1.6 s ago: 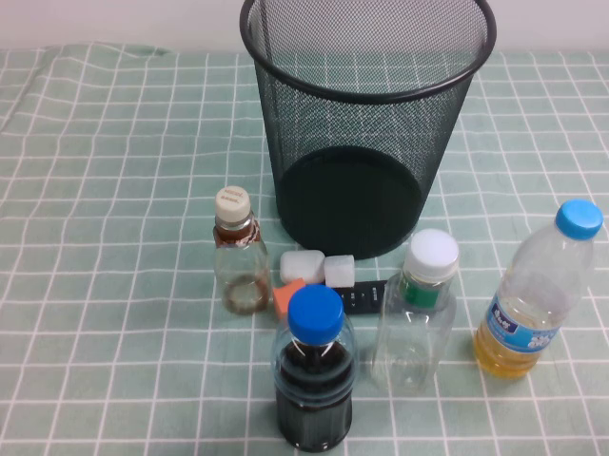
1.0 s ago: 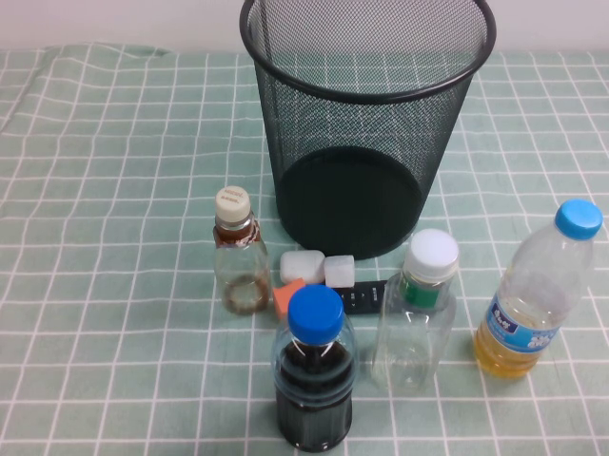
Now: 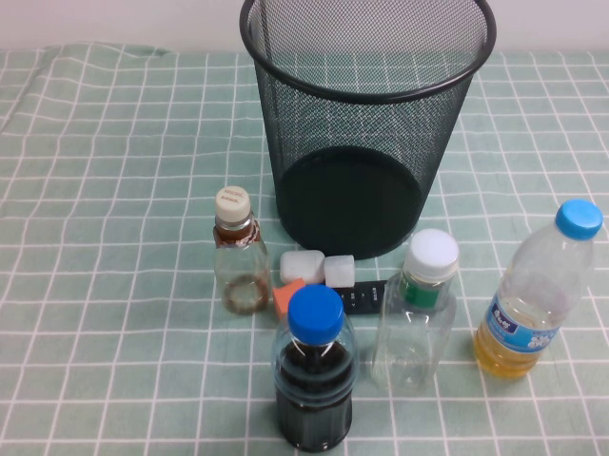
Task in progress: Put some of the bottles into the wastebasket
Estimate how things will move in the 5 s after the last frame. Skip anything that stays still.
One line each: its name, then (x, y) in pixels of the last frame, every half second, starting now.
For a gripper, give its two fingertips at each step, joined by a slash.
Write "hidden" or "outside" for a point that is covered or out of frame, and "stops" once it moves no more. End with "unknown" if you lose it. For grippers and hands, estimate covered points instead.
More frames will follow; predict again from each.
small glass bottle with cream cap: (241, 255) (241, 255) (241, 255) (241, 255) (241, 255) (241, 255) (241, 255) (231, 263) (158, 184) (185, 106) (302, 68)
left gripper: outside outside (166, 228)/(169, 237) (177, 207)/(188, 216) (171, 201)/(240, 232) (189, 187)/(256, 213) (207, 172)/(272, 195) (207, 186)/(260, 200) (131, 91)/(187, 94) outside outside

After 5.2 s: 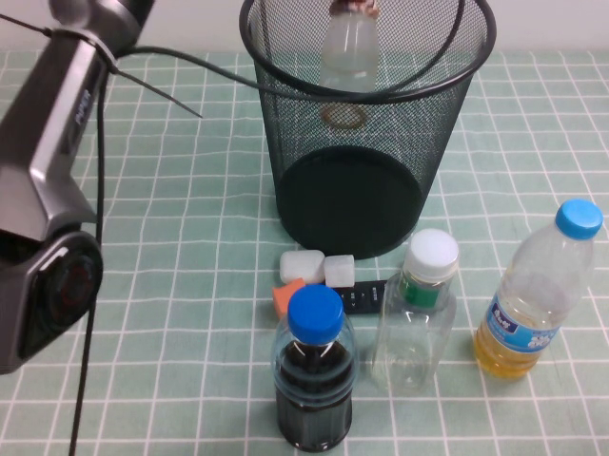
small glass bottle with cream cap: (349, 53) (354, 98) (358, 143) (359, 152) stops

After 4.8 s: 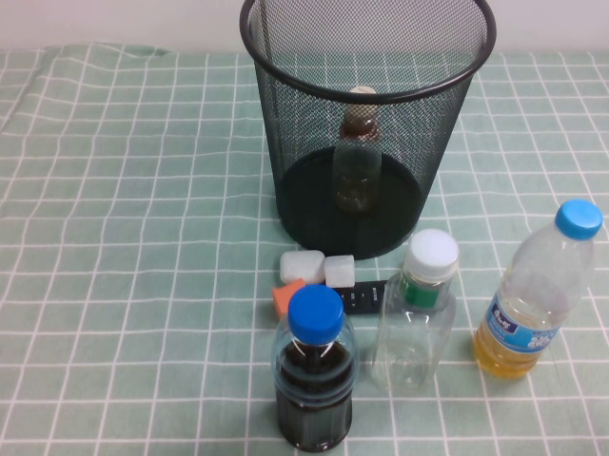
clear bottle with white cap and green label: (416, 315) (416, 315) (416, 315) (416, 315) (416, 315) (416, 315) (416, 315) (417, 313) (414, 314) (407, 330) (461, 307)
right gripper: outside outside outside (575, 329)/(578, 315) (462, 312)/(485, 290) (433, 291)/(484, 257) (407, 269)/(467, 234) (400, 259)/(453, 227) (386, 250)/(435, 222) (360, 245)/(414, 220) (402, 197)/(453, 166)

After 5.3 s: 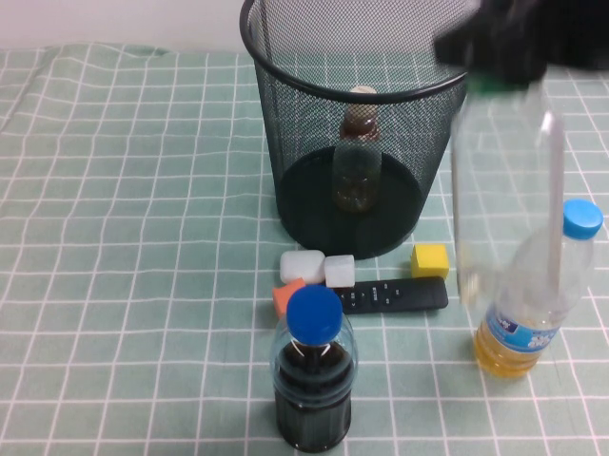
small glass bottle with cream cap: (357, 153) (357, 153) (359, 150) (356, 148) (357, 143) (362, 136) (367, 129) (372, 135) stops
clear bottle with white cap and green label: (506, 179) (388, 0) (349, 96) (337, 154) (342, 166) (347, 166) (353, 165) stops

